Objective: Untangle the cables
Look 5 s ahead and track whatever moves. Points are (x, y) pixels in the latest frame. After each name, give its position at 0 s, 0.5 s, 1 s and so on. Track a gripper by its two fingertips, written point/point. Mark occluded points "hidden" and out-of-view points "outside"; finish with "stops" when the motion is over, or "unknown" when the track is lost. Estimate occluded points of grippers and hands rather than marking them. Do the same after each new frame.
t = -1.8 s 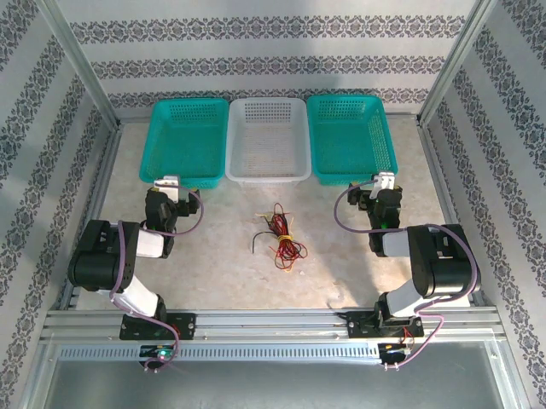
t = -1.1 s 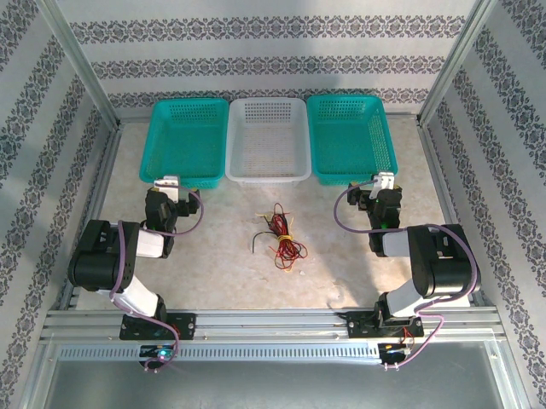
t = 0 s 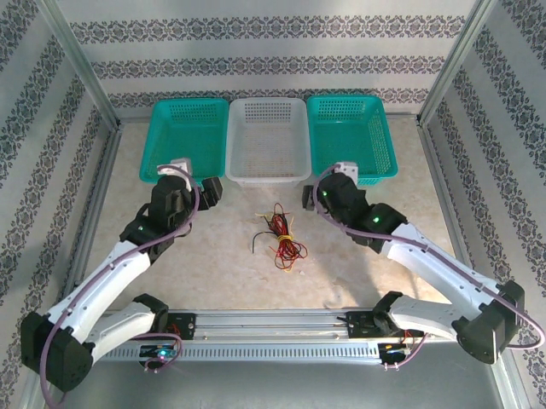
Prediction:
red and black cable bundle: (284, 239) (284, 239) (284, 239) (281, 243) (283, 235) (292, 193) (284, 248) (287, 251) (289, 249) (290, 246) (286, 231)
yellow cable: (285, 237) (285, 237) (285, 237) (282, 240) (288, 232) (302, 186) (285, 247) (288, 249) (289, 246) (291, 243) (287, 227)
robot's left gripper: (189, 183)/(215, 180) (210, 171)/(233, 165) (218, 175)/(240, 169) (219, 181)/(243, 173) (219, 186)/(245, 181) (236, 173)/(257, 170) (229, 182)/(251, 178) (220, 188)/(244, 183) (222, 187)/(246, 183) (225, 190)/(249, 186) (227, 182)/(249, 178)
robot's right gripper: (314, 189)/(347, 193) (313, 224)/(345, 228) (287, 239)/(314, 235) (273, 243)/(292, 239) (284, 234)/(286, 233) (301, 190)/(302, 190) (296, 226)/(304, 225) (280, 247)/(310, 246) (285, 252)/(316, 256) (278, 250)/(293, 255) (289, 246)/(290, 246)

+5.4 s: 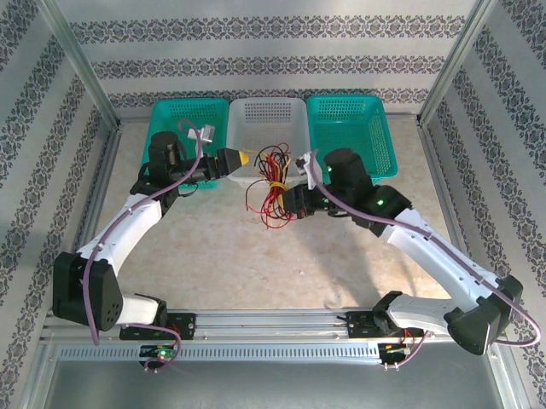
red and black cable bundle: (274, 186) (262, 185) (264, 179) (263, 177) (264, 176) (259, 180) (260, 184) (260, 187) (264, 182) (271, 171) (270, 167)
yellow cable: (277, 182) (264, 181) (264, 175) (264, 173) (266, 172) (261, 178) (260, 182) (260, 186) (264, 179) (269, 168) (269, 165)
robot's left gripper: (237, 164)/(247, 159) (261, 148)/(257, 145) (271, 155)/(261, 157) (273, 151)/(271, 151) (264, 144)/(263, 144) (258, 155)/(259, 156) (258, 158)/(259, 158) (259, 163)/(260, 164) (262, 157)/(262, 157) (258, 145)/(257, 146) (252, 124)/(253, 124)
robot's right gripper: (279, 200)/(279, 200) (266, 201)/(267, 201) (265, 193)/(266, 193) (266, 193)/(266, 193) (283, 184)/(294, 183) (294, 159)/(311, 155) (276, 169)/(287, 167) (279, 170)/(279, 170) (287, 152)/(287, 152) (283, 165)/(284, 166) (280, 182)/(280, 182)

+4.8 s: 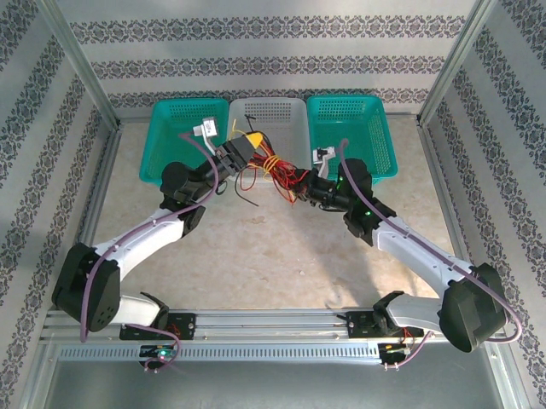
red and black cable bundle: (274, 164) (265, 170) (262, 177) (273, 176) (263, 150) (244, 133) (247, 154) (257, 172) (254, 156) (246, 151) (234, 153)
yellow cable: (272, 163) (266, 169) (264, 174) (274, 168) (262, 156) (243, 150) (249, 155) (270, 160) (262, 154) (257, 153) (253, 156)
robot's left gripper: (260, 135)/(260, 135) (238, 121)/(240, 120) (245, 152)/(248, 152) (264, 154)/(264, 155) (240, 113)/(241, 114) (209, 107)/(211, 106) (224, 127)/(225, 127) (246, 148)/(246, 148) (239, 125)/(238, 126) (212, 93)/(212, 94) (195, 105)/(198, 104)
robot's right gripper: (279, 178)/(279, 178) (286, 184)/(286, 184) (289, 154)/(289, 154) (320, 125)/(320, 126) (284, 169)/(284, 170) (266, 198)/(267, 198) (288, 153)/(289, 152) (319, 95)/(319, 95) (312, 135)/(313, 135) (280, 187)/(281, 187) (268, 206)/(268, 206)

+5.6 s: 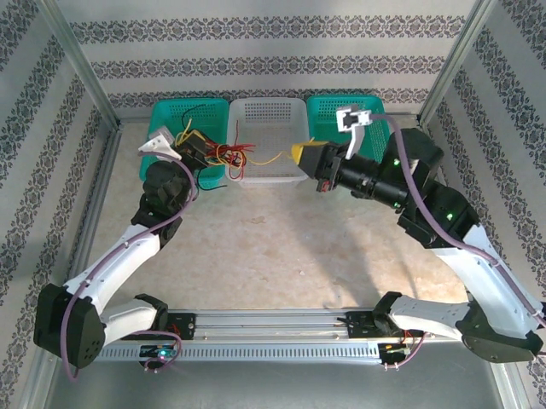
red and black cable bundle: (220, 155) (224, 196) (230, 224) (270, 215) (273, 226) (275, 233) (274, 238) (269, 246) (264, 245) stops
yellow cable: (248, 160) (265, 181) (280, 204) (291, 202) (289, 213) (293, 223) (304, 217) (344, 163) (319, 136) (288, 145) (262, 144)
robot's left gripper: (192, 134)/(195, 132) (191, 174)/(194, 173) (210, 214)/(215, 210) (209, 208)/(220, 201) (250, 206)/(255, 205) (255, 221)/(273, 219) (266, 227)/(272, 228) (248, 235)/(248, 235) (235, 236)/(248, 236) (247, 147)/(272, 147) (280, 143)/(295, 145)
robot's right gripper: (293, 149)/(293, 149) (338, 124)/(338, 124) (337, 168)/(337, 168) (335, 154)/(335, 154) (306, 152)/(306, 152) (306, 167)/(306, 167) (307, 171)/(307, 171) (376, 126)/(376, 126) (387, 105)/(387, 105) (357, 112)/(357, 112) (298, 108)/(298, 108)

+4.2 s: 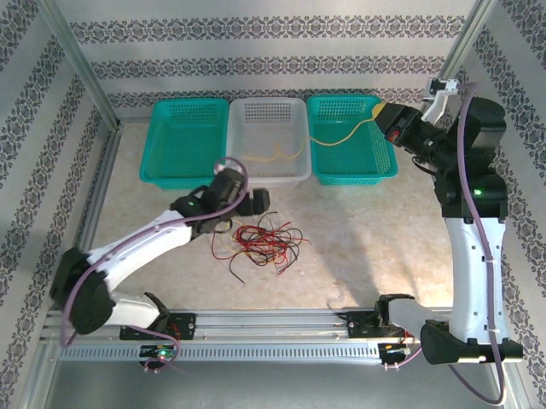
yellow cable: (303, 147) (277, 145) (248, 143) (239, 140) (235, 121) (232, 101) (222, 112) (203, 132) (191, 141) (198, 150) (204, 154)
robot's left gripper: (236, 201)/(263, 199) (268, 144)/(287, 147) (263, 135)/(276, 133) (263, 147)/(269, 138) (263, 129)/(265, 123) (255, 121)/(255, 120) (253, 122)/(253, 120) (220, 121)/(221, 121) (204, 136)/(204, 135) (200, 145)/(206, 141) (187, 152)/(200, 145)
robot's right gripper: (375, 109)/(375, 109) (326, 112)/(326, 112) (296, 102)/(296, 102) (295, 103)/(295, 103) (289, 110)/(289, 110) (286, 120)/(286, 120) (281, 124)/(281, 124) (292, 132)/(300, 139) (333, 156)/(339, 162) (329, 154)/(334, 160) (328, 161)/(335, 167)

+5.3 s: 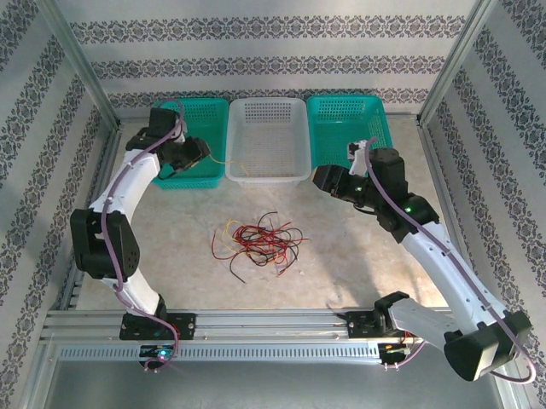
robot's left gripper: (197, 159)/(206, 153) (205, 157)/(211, 151) (209, 151)/(210, 151) (208, 139)/(208, 139) (203, 152)/(207, 150) (198, 152)/(203, 150) (236, 183)/(243, 182) (226, 188)/(234, 186) (213, 216)/(223, 213) (222, 238)/(228, 233) (217, 236)/(225, 230)
robot's right gripper: (313, 174)/(322, 178) (311, 178)/(321, 181) (314, 178)/(323, 181) (310, 179)/(319, 182) (312, 177)/(320, 180) (307, 178)/(316, 181) (288, 205)/(300, 207) (284, 224)/(302, 226) (259, 221)/(273, 220) (248, 225)/(261, 223) (248, 226)/(261, 223)

